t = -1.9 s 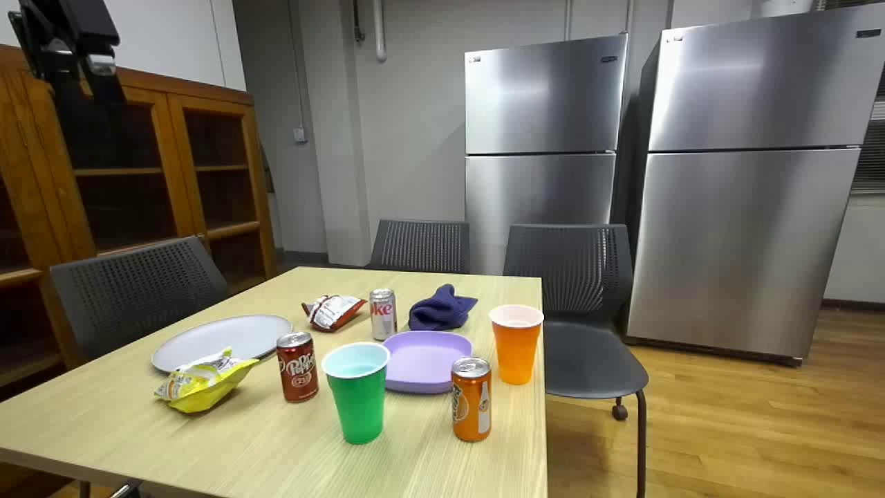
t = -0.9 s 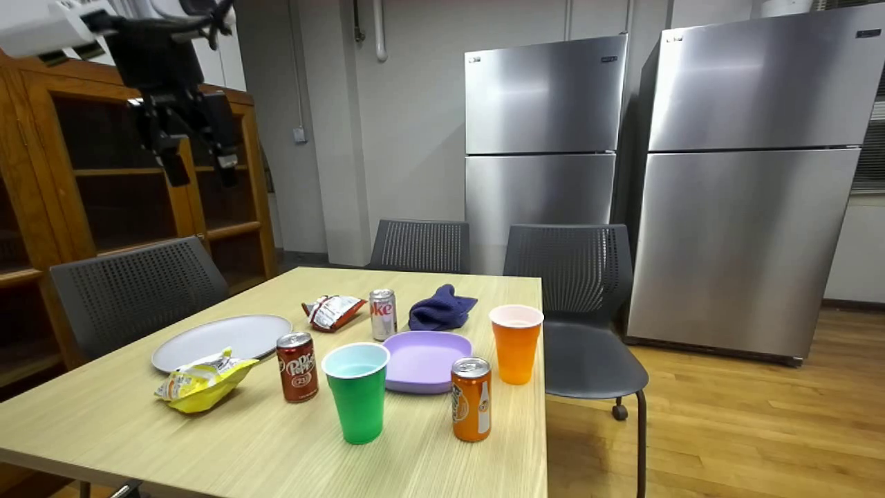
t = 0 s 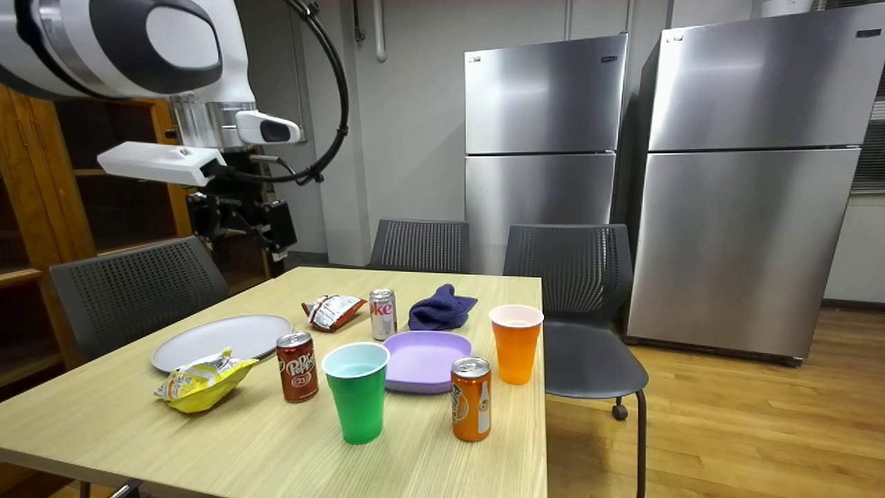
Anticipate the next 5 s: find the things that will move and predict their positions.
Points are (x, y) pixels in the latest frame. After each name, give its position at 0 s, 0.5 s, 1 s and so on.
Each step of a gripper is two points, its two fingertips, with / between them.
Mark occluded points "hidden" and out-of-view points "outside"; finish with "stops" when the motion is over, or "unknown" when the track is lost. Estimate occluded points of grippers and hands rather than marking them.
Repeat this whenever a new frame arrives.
dark red Dr Pepper can: (297, 367) (297, 367) (297, 367) (297, 367) (297, 367) (297, 367) (306, 362) (337, 345) (368, 329) (389, 334) (410, 343)
gripper: (278, 273)/(227, 265) (283, 319)/(233, 311) (293, 337)/(244, 330) (312, 339)/(264, 336) (318, 348)/(272, 345) (318, 355)/(277, 354) (314, 358)/(284, 356) (329, 345)/(301, 341) (379, 323)/(353, 319) (415, 316)/(390, 311) (431, 334)/(407, 328)

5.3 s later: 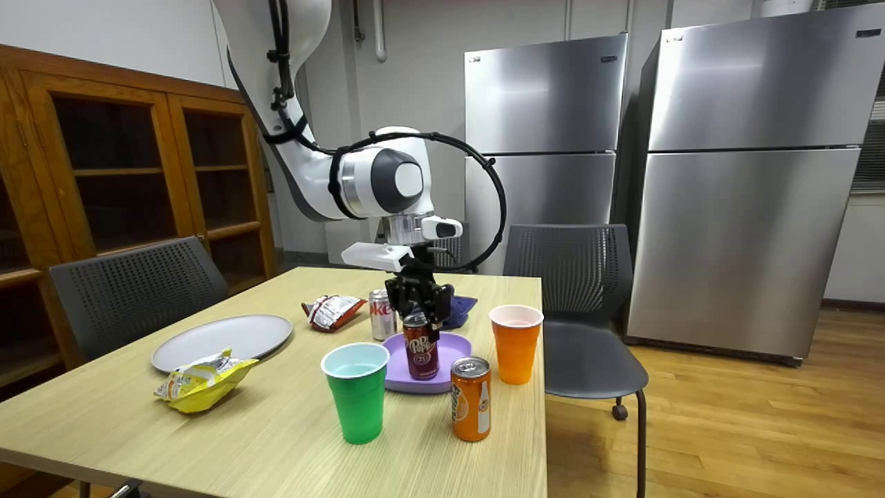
green plastic cup: (358, 391) (358, 391) (358, 391) (358, 391) (358, 391) (358, 391) (358, 391) (358, 391) (358, 391) (356, 391) (348, 373)
gripper: (434, 341)/(411, 335) (440, 337)/(406, 329) (441, 303)/(404, 296) (410, 281)/(371, 274) (369, 292)/(328, 284) (347, 325)/(303, 317) (348, 343)/(303, 336) (350, 366)/(306, 361) (344, 375)/(309, 370) (337, 373)/(328, 372) (332, 359)/(329, 359)

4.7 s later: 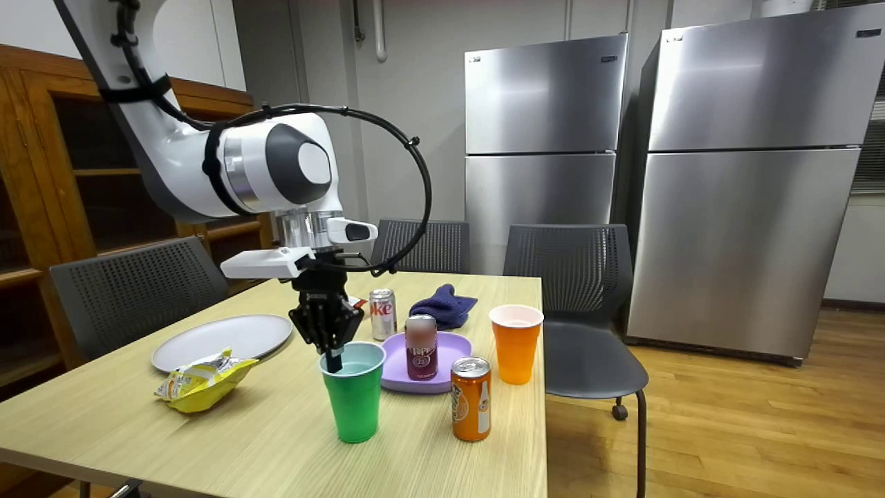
green plastic cup: (354, 390) (340, 357) (299, 313) (250, 282) (214, 276) (191, 284) (179, 301) (180, 314) (176, 323) (175, 328) (178, 331)
gripper: (335, 371)/(333, 370) (323, 340)/(321, 340) (281, 297)/(279, 297) (228, 262)/(226, 262) (191, 256)/(189, 256) (172, 270)/(170, 270) (162, 289)/(160, 289) (165, 302)/(164, 302) (162, 310)/(160, 310) stops

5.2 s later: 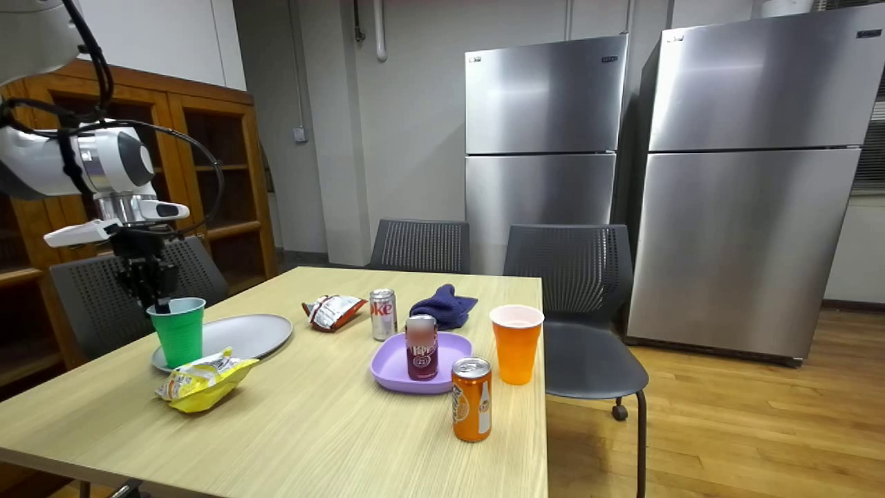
gripper: (166, 315)/(155, 316) (175, 296)/(144, 298) (184, 255)/(150, 258) (226, 240)/(196, 244) (271, 240)/(243, 245) (273, 240)/(245, 244) (303, 263)/(277, 267) (345, 290)/(322, 291) (364, 292)/(342, 290) (374, 302)/(353, 298) (387, 306)/(367, 301)

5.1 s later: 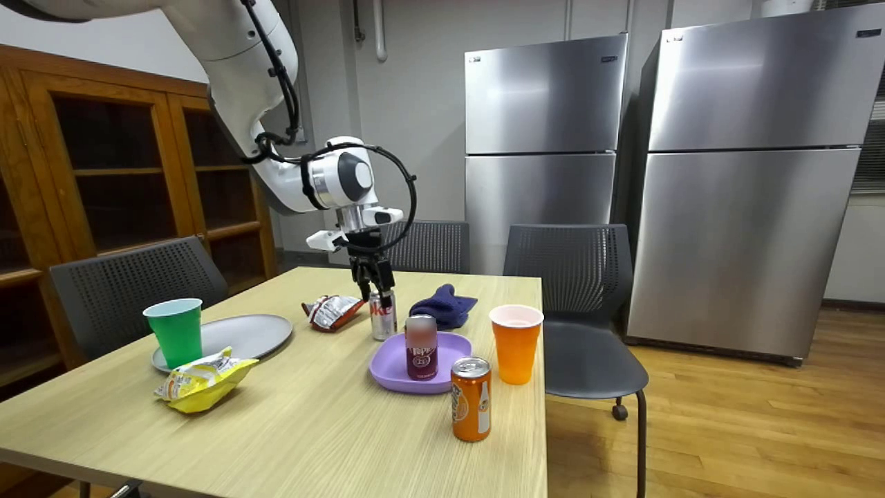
silver Diet Coke can: (383, 314) (383, 314) (384, 313) (386, 305) (391, 297) (400, 303) (404, 314) (403, 324) stops
gripper: (388, 307)/(368, 302) (389, 307)/(372, 303) (388, 307)/(375, 303) (389, 299)/(375, 296) (399, 287)/(382, 285) (411, 294)/(390, 292) (416, 301)/(392, 300) (414, 313)/(389, 313) (415, 319)/(390, 318) (422, 302)/(386, 302) (427, 268)/(389, 270)

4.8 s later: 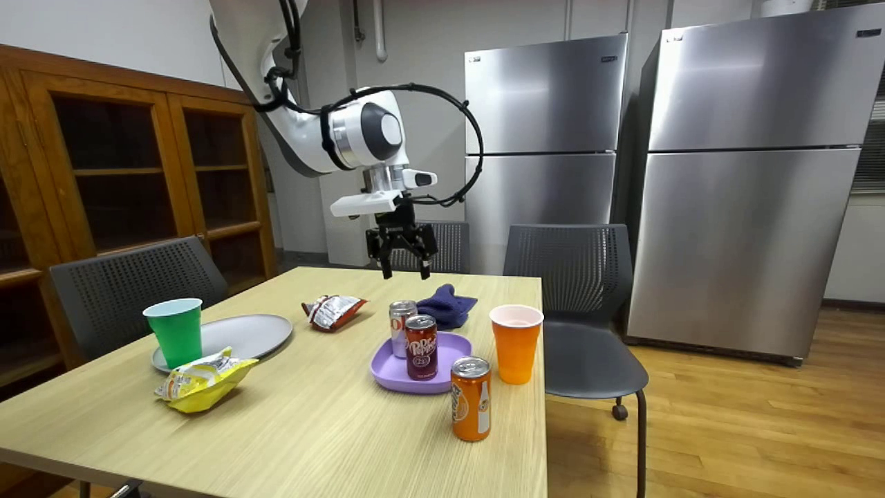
gripper: (426, 279)/(390, 280) (426, 266)/(388, 268) (426, 268)/(388, 270) (435, 266)/(397, 267) (476, 264)/(437, 264) (507, 278)/(466, 274) (507, 301)/(468, 293) (506, 327)/(468, 318) (505, 327)/(472, 319) (498, 326)/(487, 324) (505, 317)/(503, 316)

